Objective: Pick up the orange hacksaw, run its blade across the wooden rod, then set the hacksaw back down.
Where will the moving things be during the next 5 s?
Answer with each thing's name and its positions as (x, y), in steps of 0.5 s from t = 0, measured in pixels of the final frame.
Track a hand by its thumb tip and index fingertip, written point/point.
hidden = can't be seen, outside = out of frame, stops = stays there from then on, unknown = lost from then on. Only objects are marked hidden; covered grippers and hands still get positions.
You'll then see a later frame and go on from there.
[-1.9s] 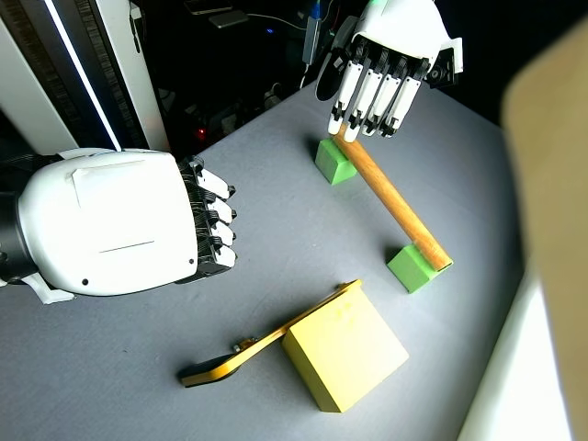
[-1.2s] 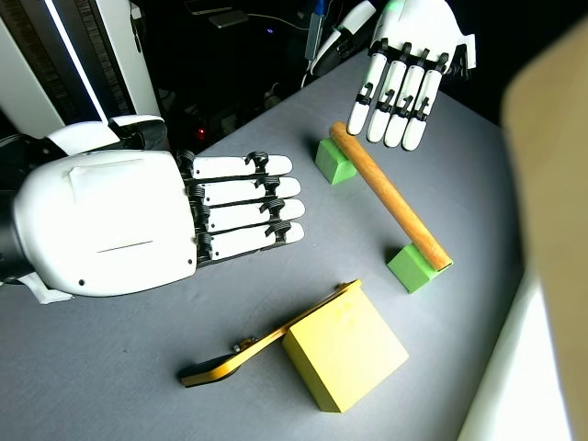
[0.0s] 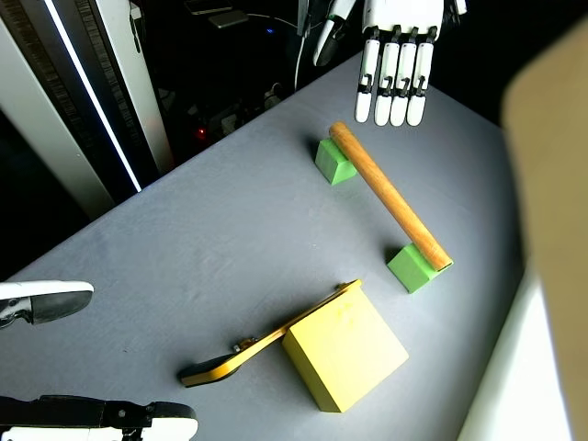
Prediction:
left robot hand: (93, 290)/(197, 423) (91, 301)/(175, 426) (87, 317)/(155, 430) (63, 354)/(149, 439) (94, 356)/(180, 426) (139, 355)/(227, 420) (167, 334)/(253, 394) (188, 334)/(272, 394) (213, 326)/(298, 384) (225, 318)/(307, 372) (231, 317)/(310, 370)
right robot hand: (317, 64)/(360, 122) (309, 35)/(360, 91) (294, 32)/(337, 91) (288, 52)/(327, 113) (300, 63)/(339, 121) (300, 65)/(337, 123) (297, 75)/(328, 135) (299, 84)/(332, 142) stops

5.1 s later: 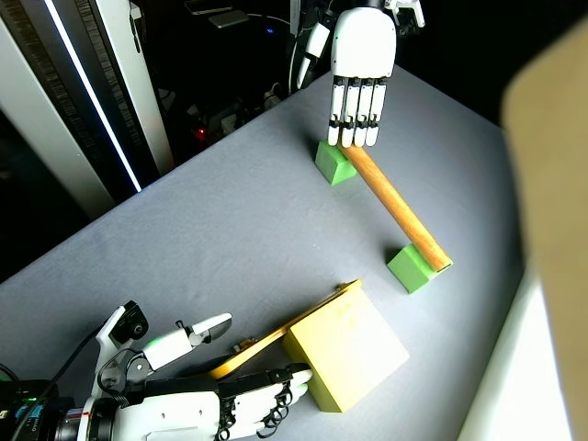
orange hacksaw with black handle: (265, 339) (265, 339) (265, 318) (254, 313) (232, 321) (229, 305) (231, 283) (273, 252) (325, 220) (353, 203) (357, 204)
left robot hand: (231, 317)/(311, 370) (242, 326)/(314, 370) (251, 325)/(279, 331) (242, 321)/(257, 318) (223, 320)/(238, 316) (221, 297)/(235, 293) (223, 268)/(237, 266) (259, 238)/(273, 235) (304, 206)/(319, 203) (334, 190)/(349, 187) (343, 190)/(357, 188)

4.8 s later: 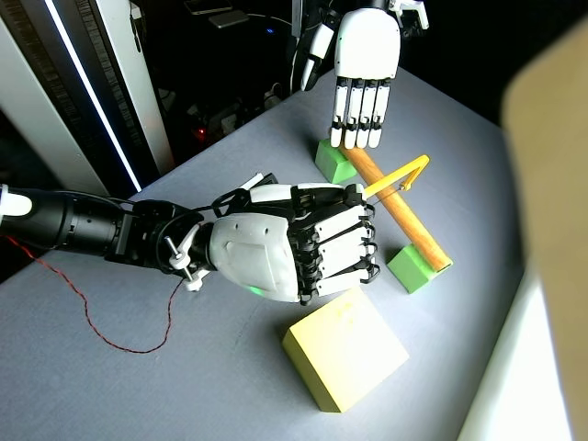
orange hacksaw with black handle: (358, 203) (355, 206) (363, 194) (372, 183) (380, 171) (355, 190) (319, 210) (267, 233) (240, 251) (243, 257) (247, 257)
left robot hand: (344, 188)/(358, 186) (341, 192)/(356, 191) (349, 182)/(363, 181) (357, 172)/(371, 170) (366, 163)/(379, 160) (335, 184)/(350, 183) (311, 193)/(327, 192) (265, 209)/(280, 210) (231, 232)/(243, 235) (228, 244)/(238, 247) (235, 243)/(250, 250)

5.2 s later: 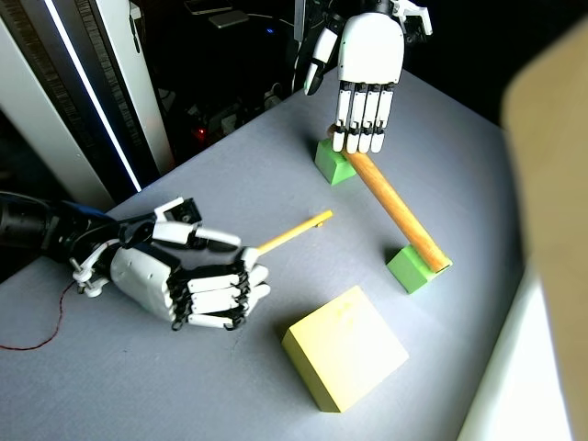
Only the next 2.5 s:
orange hacksaw with black handle: (250, 258) (264, 287) stops
left robot hand: (240, 242)/(257, 252) (232, 178)/(295, 290) (229, 141)/(312, 217) (182, 163)/(229, 192) (147, 282)/(187, 191) (143, 271)/(173, 187)
right robot hand: (307, 95)/(337, 152) (308, 95)/(338, 152) (303, 90)/(328, 148) (299, 85)/(288, 130) (317, 78)/(289, 85) (322, 74)/(298, 78)

